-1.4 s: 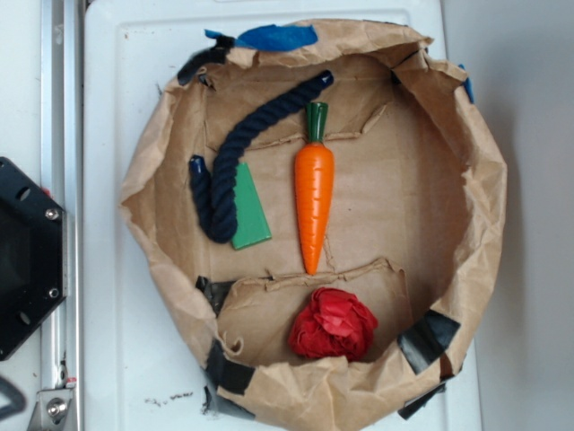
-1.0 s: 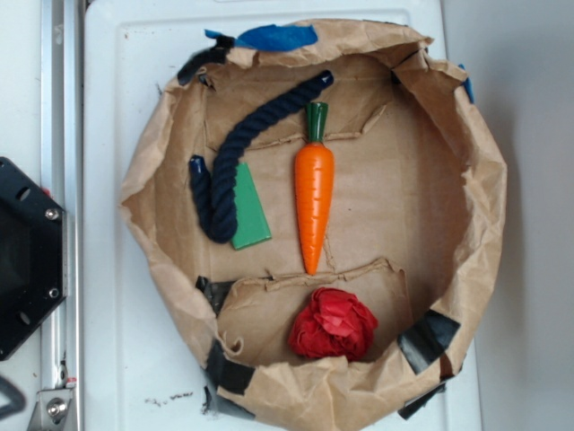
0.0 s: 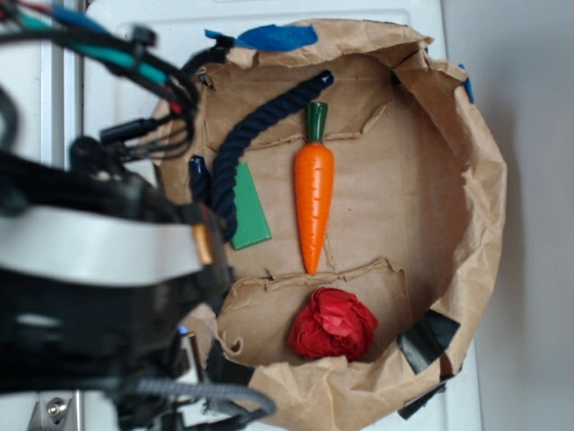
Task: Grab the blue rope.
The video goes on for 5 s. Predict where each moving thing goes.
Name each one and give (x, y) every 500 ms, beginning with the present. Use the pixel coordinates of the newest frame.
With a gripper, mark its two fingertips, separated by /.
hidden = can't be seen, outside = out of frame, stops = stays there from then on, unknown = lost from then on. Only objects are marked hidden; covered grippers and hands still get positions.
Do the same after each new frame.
robot's right gripper: (161, 240)/(179, 369) (213, 187)/(234, 290) (252, 153)/(270, 257) (251, 153)/(270, 258) (268, 144)/(307, 236) (297, 145)/(346, 224) (293, 140)/(340, 213) (241, 143)/(287, 217) (245, 138)/(289, 212) (257, 126)/(296, 199) (232, 133)/(264, 205)

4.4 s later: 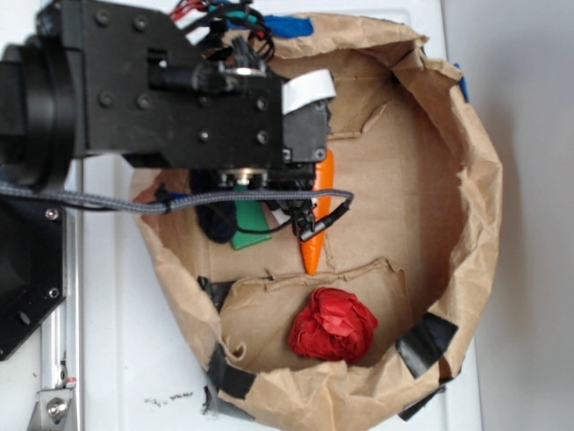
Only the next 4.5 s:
dark blue rope: (237, 149) (232, 149) (228, 149) (226, 149) (224, 148) (223, 147) (225, 148) stops
green block: (246, 207) (236, 207) (227, 207) (223, 208) (221, 208) (219, 209) (222, 209) stops
robot's right gripper: (250, 127)/(293, 199) (233, 132)/(265, 203) (221, 138)/(255, 208) (209, 142)/(251, 207) (210, 138)/(260, 198) (210, 138)/(260, 198) (218, 120)/(266, 178) (223, 108)/(260, 151) (229, 108)/(252, 134) (229, 110)/(252, 137)

